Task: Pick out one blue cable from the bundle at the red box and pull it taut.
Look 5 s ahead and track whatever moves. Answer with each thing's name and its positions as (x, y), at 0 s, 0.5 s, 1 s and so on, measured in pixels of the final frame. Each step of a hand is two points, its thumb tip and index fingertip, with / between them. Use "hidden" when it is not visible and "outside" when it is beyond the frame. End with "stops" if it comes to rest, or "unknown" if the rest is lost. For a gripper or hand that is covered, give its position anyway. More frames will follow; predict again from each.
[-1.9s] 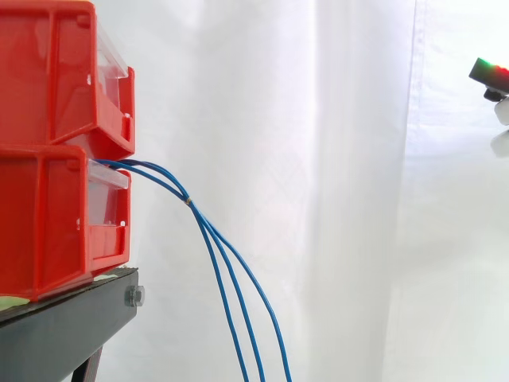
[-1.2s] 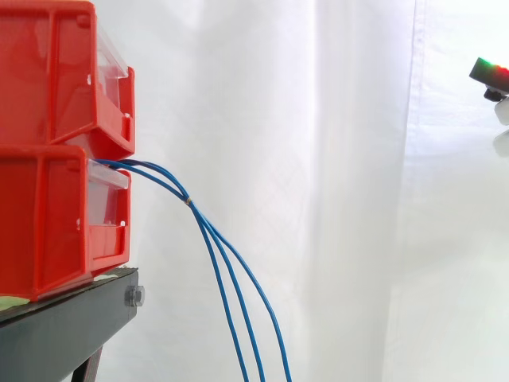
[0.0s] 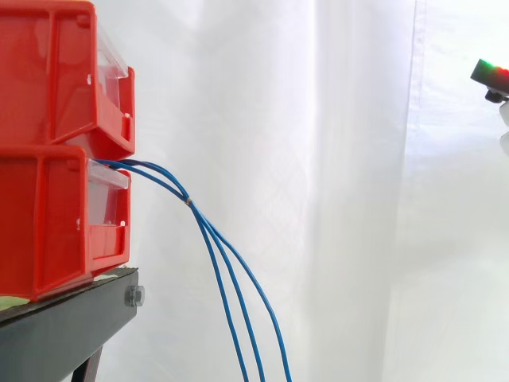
five-fingered robot hand: outside outside outside outside (465, 75)/(355, 166) (424, 110)/(321, 193) (383, 146)/(287, 221) (357, 183)/(265, 257) (337, 207)/(244, 284) (309, 208)/(213, 291) (283, 211)/(183, 300)

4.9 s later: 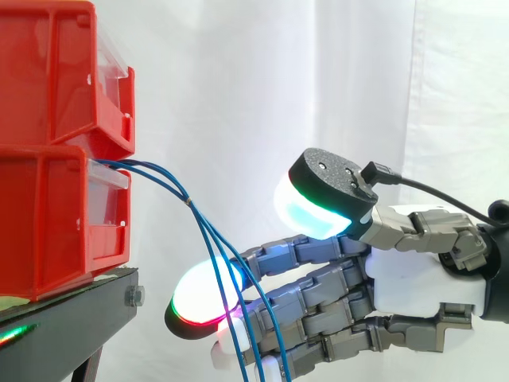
blue cable bundle: (212, 232) (212, 232) (212, 232) (214, 232) (215, 231) (216, 231) (216, 231) (218, 230) (225, 226) stops
five-fingered robot hand: (287, 208)/(188, 297) (265, 222)/(162, 313) (249, 225)/(146, 317) (243, 212)/(147, 302) (237, 199)/(147, 288) (230, 185)/(148, 273) (224, 178)/(152, 261) (219, 180)/(159, 242) (214, 176)/(170, 215) (216, 165)/(170, 208) (213, 178)/(176, 209)

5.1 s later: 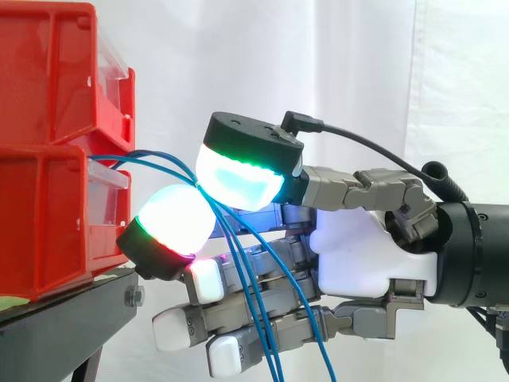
blue cable bundle: (227, 224) (229, 225) (237, 218) (245, 210) (252, 209) (252, 210) (250, 209) (254, 208) (256, 205) (255, 199) (254, 198)
five-fingered robot hand: (212, 182)/(178, 209) (217, 189)/(186, 213) (222, 182)/(195, 205) (228, 175)/(205, 197) (234, 179)/(211, 198) (234, 177)/(210, 198) (230, 174)/(210, 198) (234, 183)/(216, 198) (237, 165)/(214, 192) (229, 148)/(210, 184) (225, 152)/(211, 185)

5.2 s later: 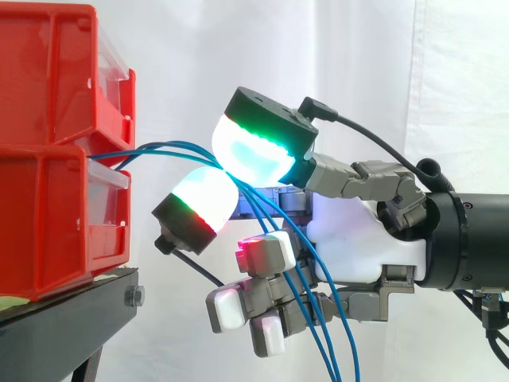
blue cable bundle: (254, 200) (258, 202) (257, 201) (256, 202) (257, 202) (258, 201) (260, 202) stops
five-fingered robot hand: (226, 156)/(212, 188) (233, 163)/(219, 190) (236, 166)/(218, 189) (237, 164)/(213, 189) (234, 166)/(218, 190) (238, 167)/(219, 190) (240, 164)/(216, 190) (234, 159)/(218, 191) (230, 154)/(220, 192) (231, 149)/(220, 189) (231, 162)/(220, 193)

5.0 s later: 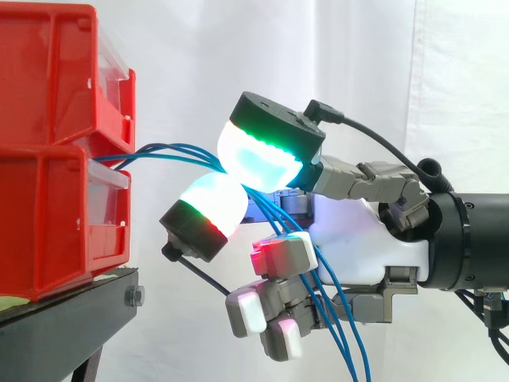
blue cable bundle: (263, 203) (265, 193) (265, 196) (264, 202) (261, 209) (258, 215) (262, 217) (268, 213) (269, 212) (270, 214) (273, 211)
five-fingered robot hand: (231, 162)/(220, 193) (237, 154)/(226, 183) (245, 170)/(222, 184) (248, 187)/(214, 189) (241, 181)/(215, 197) (234, 176)/(217, 205) (246, 192)/(230, 218) (254, 191)/(239, 216) (250, 174)/(237, 214) (242, 178)/(238, 213) (245, 176)/(243, 211)

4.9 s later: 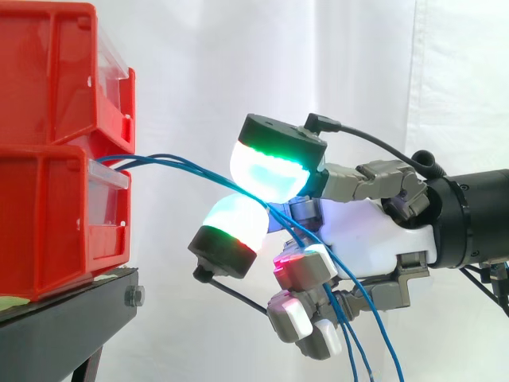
blue cable bundle: (273, 213) (276, 206) (275, 206) (274, 205) (281, 199) (282, 198) (284, 197) (287, 197) (287, 197) (281, 198) (276, 200)
five-fingered robot hand: (244, 178)/(243, 213) (247, 169)/(245, 206) (251, 172)/(245, 206) (262, 185)/(242, 202) (267, 188)/(236, 189) (260, 168)/(234, 187) (249, 152)/(232, 185) (249, 148)/(232, 185) (251, 143)/(228, 185) (253, 153)/(231, 187) (256, 163)/(234, 189)

